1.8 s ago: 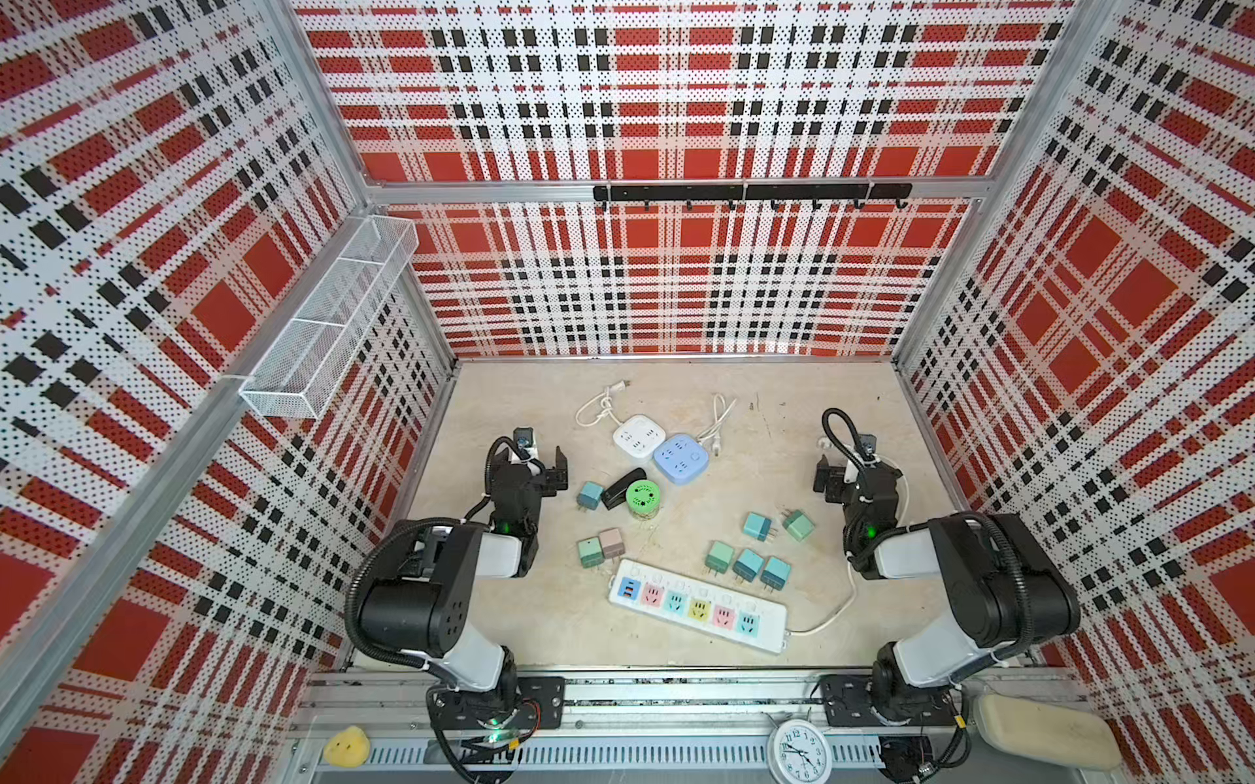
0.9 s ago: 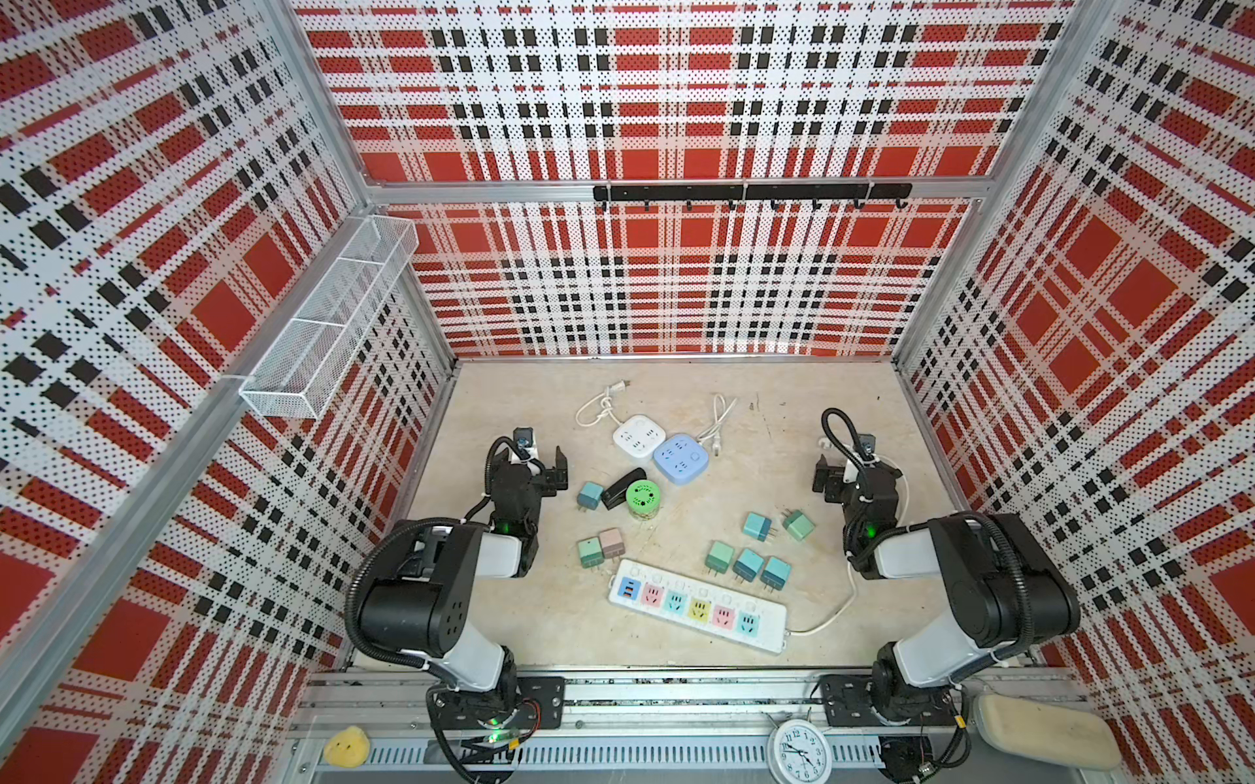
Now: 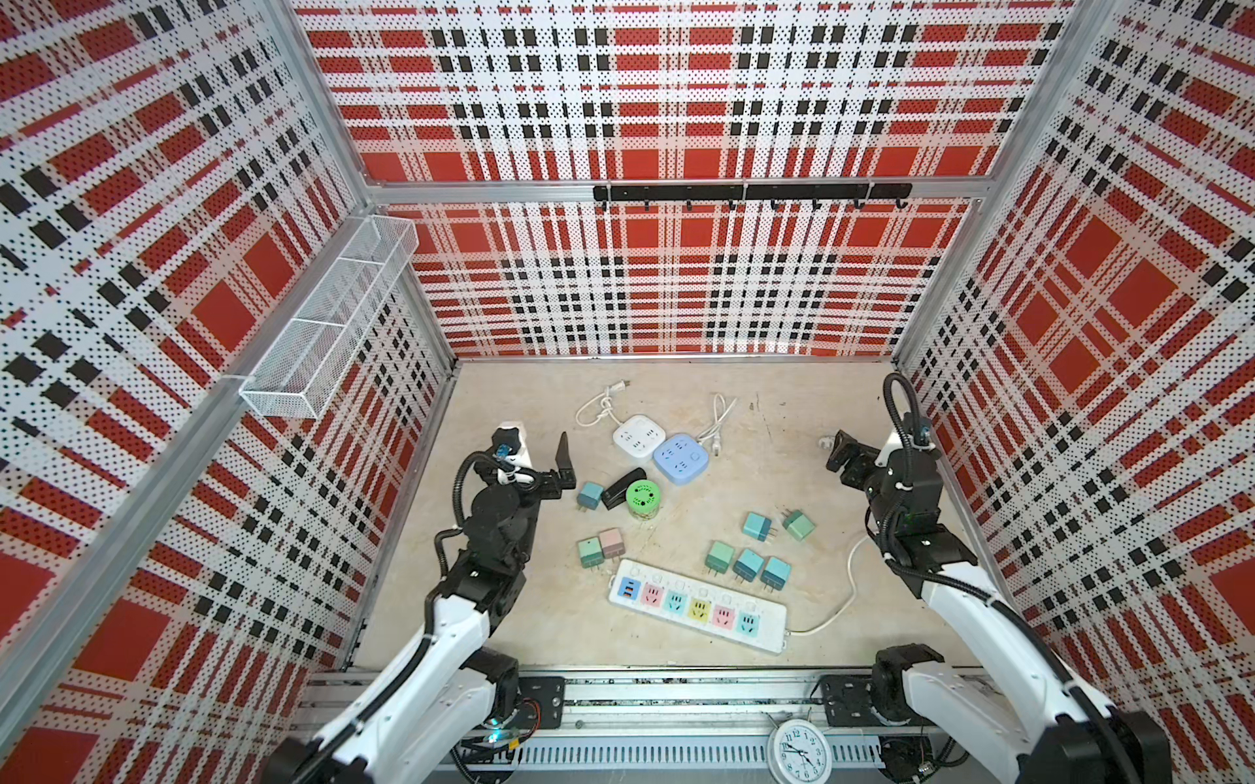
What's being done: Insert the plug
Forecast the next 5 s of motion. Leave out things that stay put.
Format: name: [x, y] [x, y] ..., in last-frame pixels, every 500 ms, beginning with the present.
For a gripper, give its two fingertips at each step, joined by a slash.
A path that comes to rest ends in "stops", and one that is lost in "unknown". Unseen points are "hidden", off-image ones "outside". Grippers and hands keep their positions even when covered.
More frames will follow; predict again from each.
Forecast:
long white power strip: [698, 606] [698, 606] [698, 606] [698, 606] [698, 606] [698, 606] [698, 606] [698, 604] [687, 596] [681, 579] [675, 556]
teal cube plug: [777, 572] [777, 572] hidden [777, 572] [777, 572] [777, 572] [777, 570] [777, 566] [780, 556] [776, 547] [773, 541]
teal cube plug: [747, 564] [747, 564] [747, 564] [747, 564] [747, 564] [747, 564] [747, 563] [747, 561] [742, 547] [738, 533] [734, 521]
green cube plug: [720, 557] [720, 557] [720, 557] [720, 557] [720, 557] [720, 557] [720, 557] [720, 557] [715, 549] [709, 537] [706, 523]
robot's left gripper: [510, 437]/[564, 436] [511, 480]/[553, 470] [574, 526]/[614, 527] [596, 549]/[638, 558] [602, 559]/[644, 569] [600, 563]/[643, 573] [599, 563]/[643, 574] [598, 564]/[643, 575] [602, 559]/[646, 567] [589, 546]/[635, 549] [544, 527]/[591, 520]
robot's right gripper: [839, 434]/[888, 450] [821, 478]/[854, 506] [759, 540]/[797, 551] [764, 586]/[803, 586] [760, 628]/[793, 621] [753, 643]/[790, 631] [748, 649]/[791, 633] [762, 641]/[804, 632] [753, 618]/[792, 614] [705, 603]/[744, 597] [645, 596]/[681, 589]

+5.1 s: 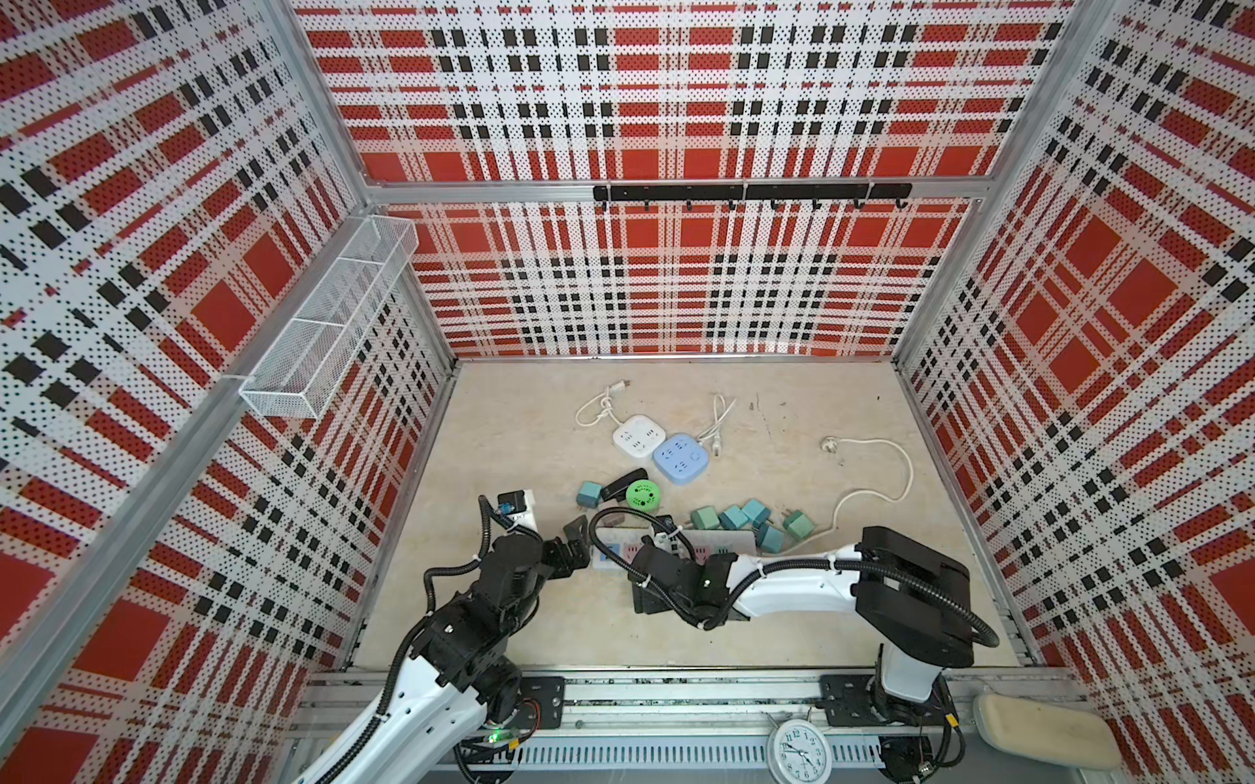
green cube plug: [798, 523] hidden hidden hidden hidden hidden hidden hidden hidden hidden [773, 498]
robot's right gripper: [636, 586]/[672, 579] [651, 543]/[689, 537] [791, 519]/[823, 532] [785, 517]/[819, 533] [774, 517]/[809, 533] [773, 516]/[800, 530] [775, 496]/[805, 510] [792, 517]/[828, 532] [778, 518]/[810, 534] [765, 505]/[795, 520] [760, 485]/[790, 498]

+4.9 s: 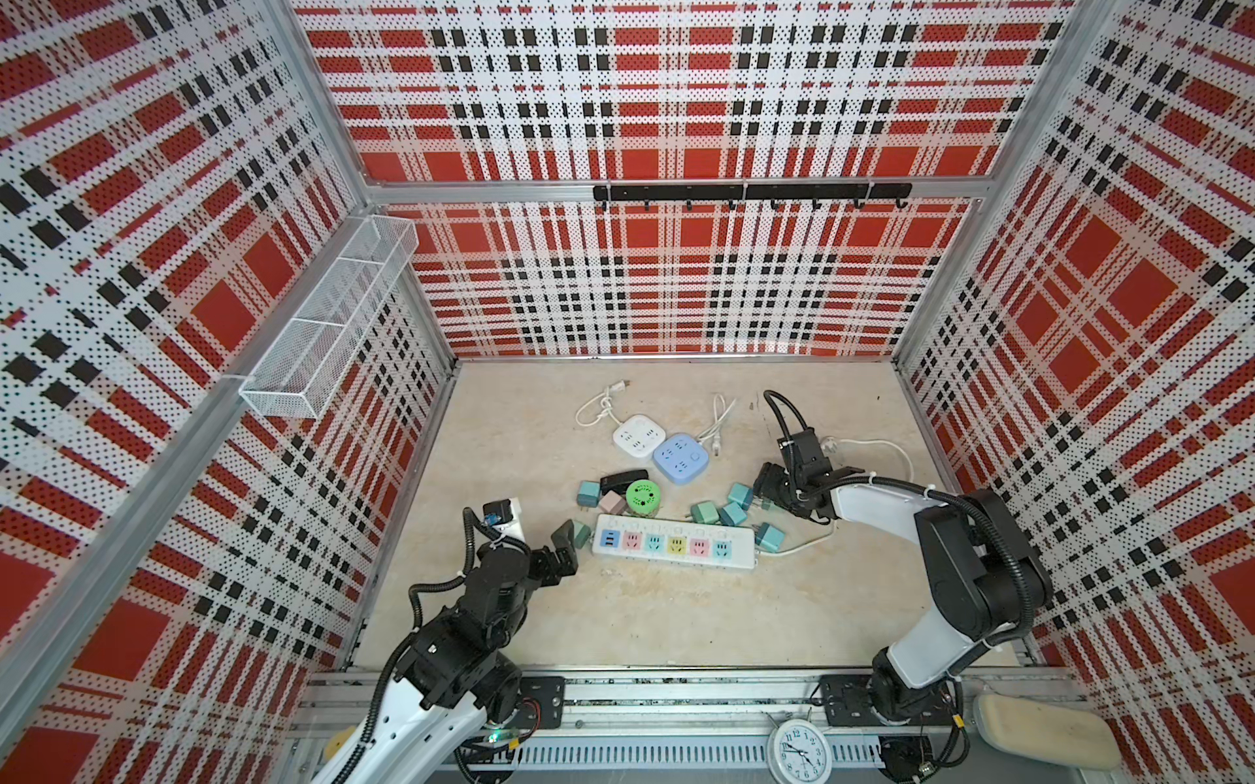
robot's right gripper: [757, 484]/[786, 498] [782, 498]/[817, 512] [789, 516]/[813, 525] [778, 508]/[801, 515] [775, 482]/[799, 489] [768, 461]/[800, 472] [752, 466]/[784, 475] [746, 473]/[774, 481] [752, 476]/[770, 480] [760, 480]/[779, 483] [729, 475]/[748, 470]

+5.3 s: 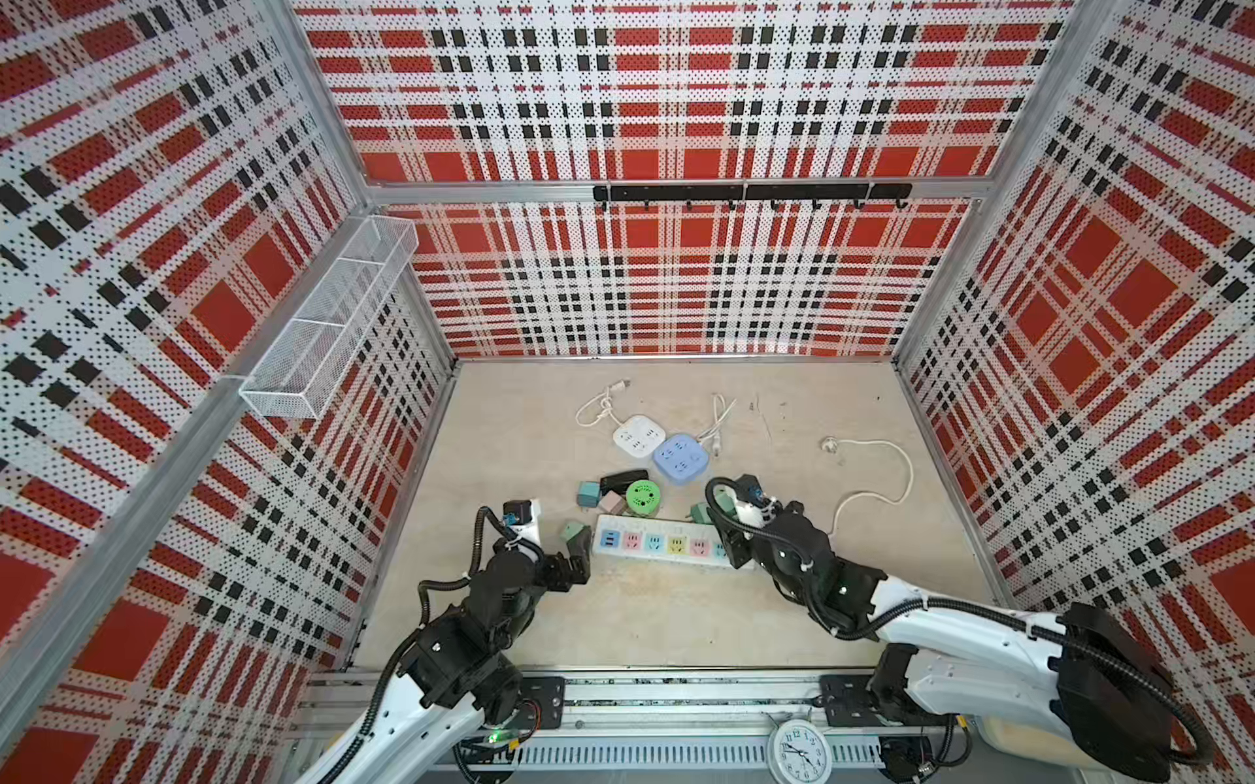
green cube plug: [726, 500] [717, 510] [704, 522] [689, 535] [683, 537] [674, 537] [657, 535] hidden hidden hidden hidden
robot's left gripper: [540, 529]/[589, 531] [576, 522]/[622, 535] [633, 525]/[672, 550] [656, 520]/[691, 545] [675, 527]/[695, 541] [685, 529]/[696, 538] [655, 519]/[666, 528] [672, 540]/[680, 553] [712, 546]/[715, 561] [723, 539]/[724, 553] [727, 540]/[727, 554]
robot's right gripper: [710, 508]/[728, 496] [703, 520]/[719, 504] [694, 539]/[707, 518] [677, 556]/[688, 534] [669, 555]/[680, 532] [672, 556]/[699, 512] [711, 520]/[759, 486] [768, 474]/[821, 462] [809, 468]/[862, 472] [809, 478]/[860, 482] [810, 479]/[860, 485]

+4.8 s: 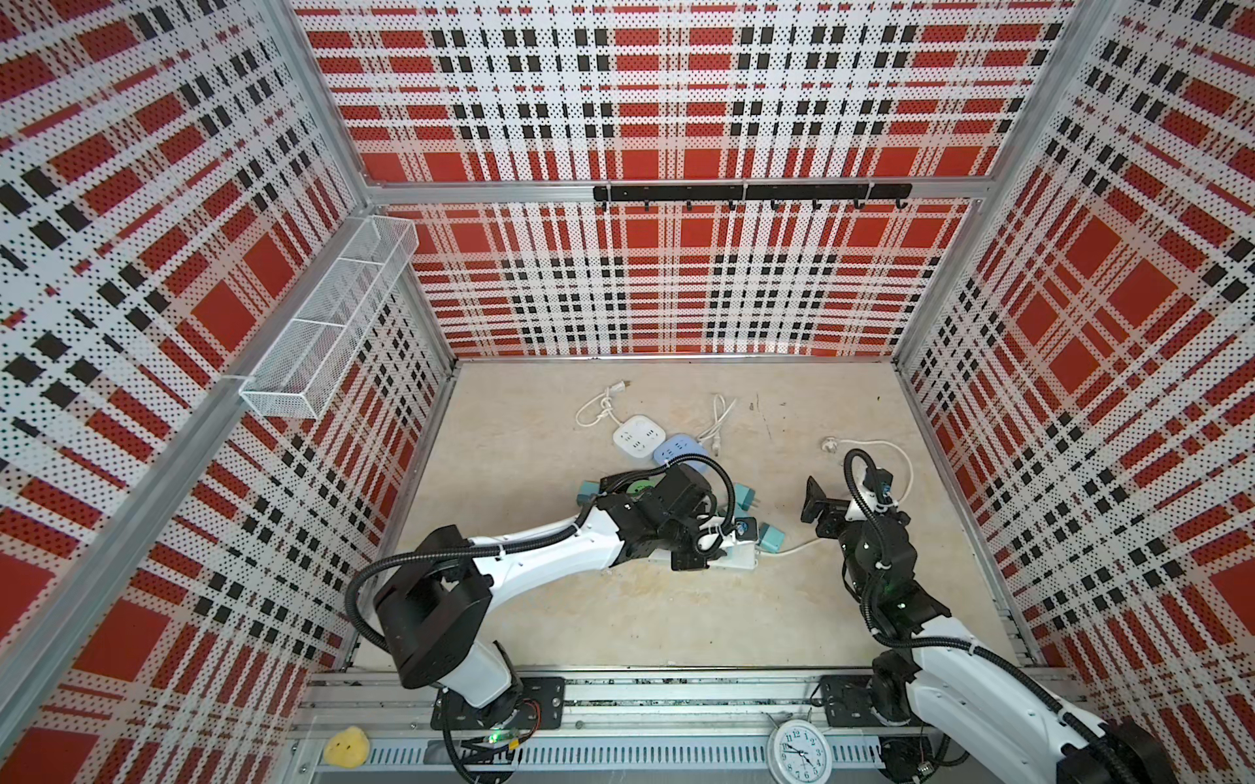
robot's left gripper: [724, 538]/[724, 553] [731, 540]/[731, 554] [733, 533]/[732, 546] [734, 538]/[733, 551] [733, 535]/[732, 548] [730, 534]/[730, 547] [725, 517]/[727, 560] [723, 502]/[730, 558] [580, 488]/[626, 516] [527, 506]/[577, 508] [541, 508]/[589, 512]
robot's right gripper: [811, 479]/[861, 485] [808, 481]/[858, 487] [807, 482]/[856, 487] [806, 482]/[855, 487] [805, 482]/[854, 487] [804, 481]/[853, 486] [803, 482]/[852, 486] [802, 482]/[851, 486] [796, 477]/[845, 479] [778, 503]/[820, 503] [757, 535]/[794, 533]

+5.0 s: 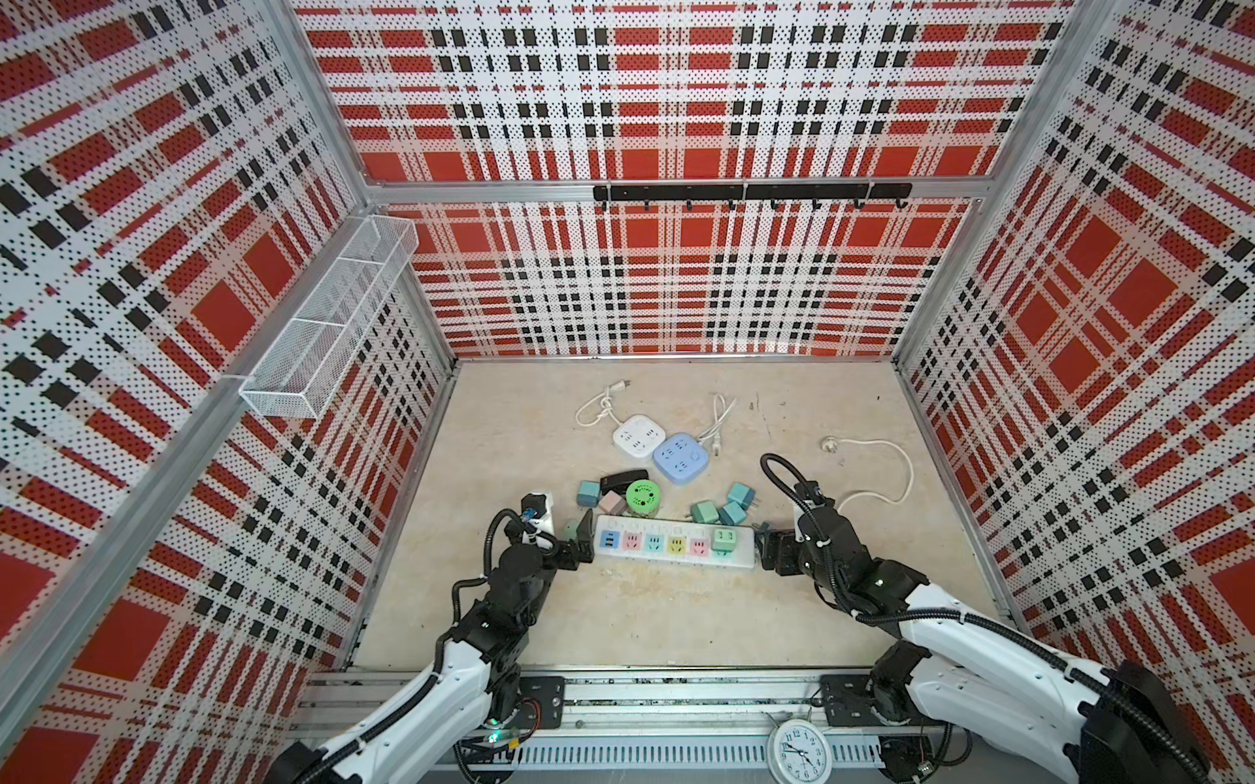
teal cube plug: [771, 537] [769, 537] hidden hidden hidden hidden [773, 515] [769, 514] [765, 510] hidden hidden
robot's right gripper: [757, 535]/[794, 533] [759, 556]/[794, 553] [766, 563]/[797, 561] [768, 553]/[798, 552] [770, 541]/[797, 540] [775, 535]/[800, 537] [787, 524]/[809, 528] [782, 501]/[810, 505] [758, 501]/[790, 503] [760, 513]/[785, 514] [760, 508]/[778, 509]

